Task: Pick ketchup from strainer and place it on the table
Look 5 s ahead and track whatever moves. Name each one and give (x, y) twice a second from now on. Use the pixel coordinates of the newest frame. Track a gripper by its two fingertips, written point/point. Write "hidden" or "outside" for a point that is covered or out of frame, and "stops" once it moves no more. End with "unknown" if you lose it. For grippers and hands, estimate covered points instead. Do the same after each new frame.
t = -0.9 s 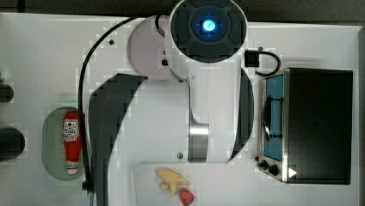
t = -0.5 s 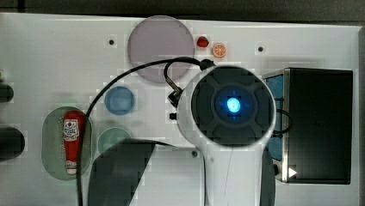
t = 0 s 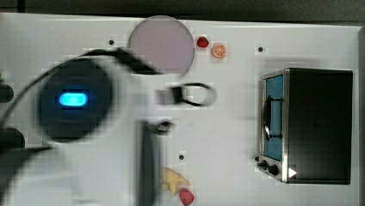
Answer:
gripper: (154, 120)/(120, 98) (64, 139)/(30, 136) (46, 135)/(13, 137) (73, 128)/(46, 128) (85, 134)/(61, 133) (80, 131)/(64, 130) (66, 140)/(47, 137) (48, 129)/(26, 124) (87, 108)/(65, 104) (181, 83)/(161, 75) (231, 99)/(215, 88)

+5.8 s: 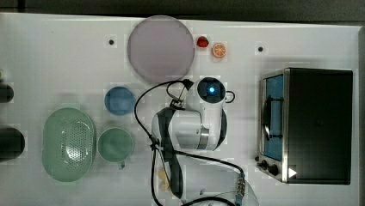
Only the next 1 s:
gripper: (194, 120)/(176, 112) (204, 114)/(182, 103) (223, 88)/(195, 66)

